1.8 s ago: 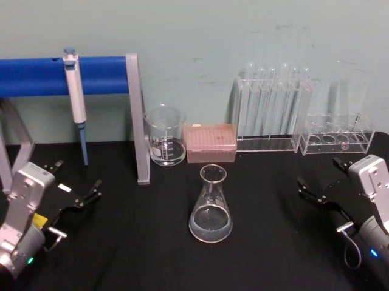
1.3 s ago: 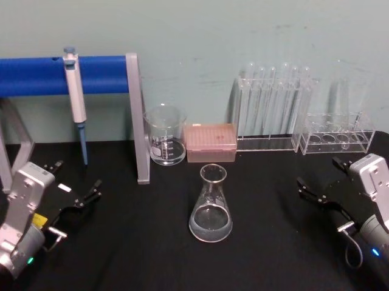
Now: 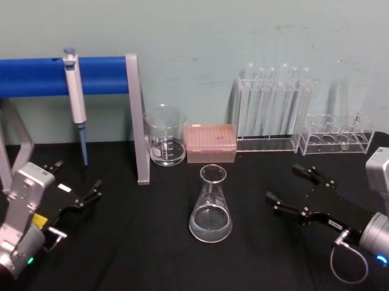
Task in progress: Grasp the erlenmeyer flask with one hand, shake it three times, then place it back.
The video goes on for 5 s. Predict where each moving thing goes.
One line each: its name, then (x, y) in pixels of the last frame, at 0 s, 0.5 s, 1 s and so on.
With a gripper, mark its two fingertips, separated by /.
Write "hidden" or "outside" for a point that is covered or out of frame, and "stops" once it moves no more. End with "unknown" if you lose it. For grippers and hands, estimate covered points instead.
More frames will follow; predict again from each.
robot's right gripper: (268, 195)/(295, 168) (251, 201)/(274, 172) (235, 202)/(257, 174) (220, 199)/(241, 171) (209, 195)/(229, 167) (203, 193)/(221, 166) (201, 194)/(219, 167) (200, 194)/(218, 167) (200, 194)/(218, 166) (202, 189)/(215, 170) (205, 186)/(213, 173)

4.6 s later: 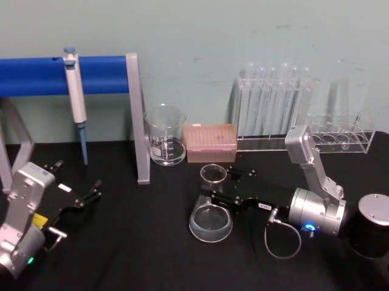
glass erlenmeyer flask: (211, 207) (211, 207) (214, 196) (217, 185) (221, 174) (223, 171) (221, 171) (211, 182) (206, 186) (223, 167) (265, 147)
robot's right gripper: (203, 188)/(214, 171) (205, 186)/(213, 173) (205, 184)/(214, 172) (210, 167)/(219, 155) (219, 149)/(229, 137) (221, 147)/(232, 135) (221, 145)/(232, 134) (209, 159)/(218, 145) (201, 170)/(209, 154) (221, 142)/(233, 130) (264, 120)/(279, 113)

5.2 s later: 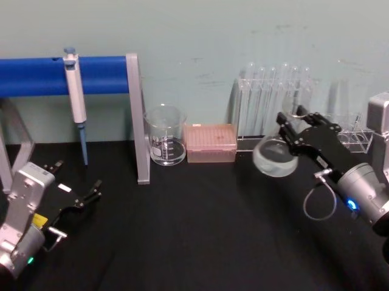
glass erlenmeyer flask: (282, 138) (288, 142) (258, 146) (239, 154) (227, 158) (250, 151) (276, 146) (266, 151) (255, 155) (239, 162) (222, 168)
robot's right gripper: (282, 115)/(299, 109) (289, 116)/(306, 111) (257, 122)/(273, 115) (224, 135)/(238, 125) (223, 134)/(238, 125) (248, 125)/(265, 118) (287, 118)/(305, 113) (305, 117)/(323, 113) (271, 126)/(288, 120) (233, 138)/(247, 128) (217, 146)/(230, 135)

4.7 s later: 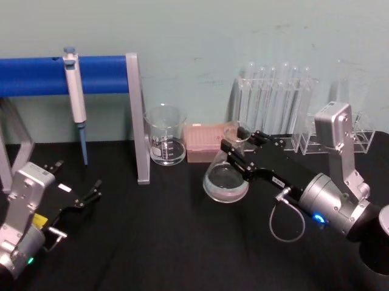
glass erlenmeyer flask: (229, 165) (218, 170) (220, 172) (222, 178) (224, 183) (223, 189) (220, 195) (215, 199) (211, 203) (208, 205) (206, 208)
robot's right gripper: (224, 142)/(238, 132) (214, 148)/(227, 136) (216, 149)/(229, 138) (219, 155)/(231, 143) (219, 161)/(230, 149) (219, 169)/(229, 156) (213, 175)/(223, 162) (207, 181)/(216, 167) (204, 184)/(212, 170) (201, 186)/(209, 172) (198, 189)/(206, 176)

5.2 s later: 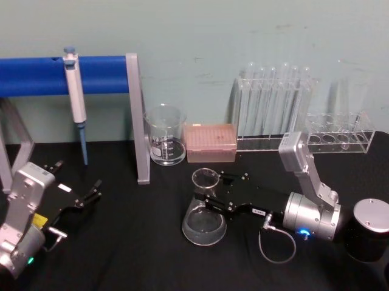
robot's right gripper: (197, 191)/(205, 177) (196, 192)/(204, 178) (197, 192)/(205, 178) (197, 192)/(205, 179) (194, 198)/(207, 175) (192, 201)/(210, 172) (192, 201)/(210, 172) (201, 202)/(219, 173) (229, 202)/(248, 175) (258, 169)/(287, 151) (262, 165)/(293, 152)

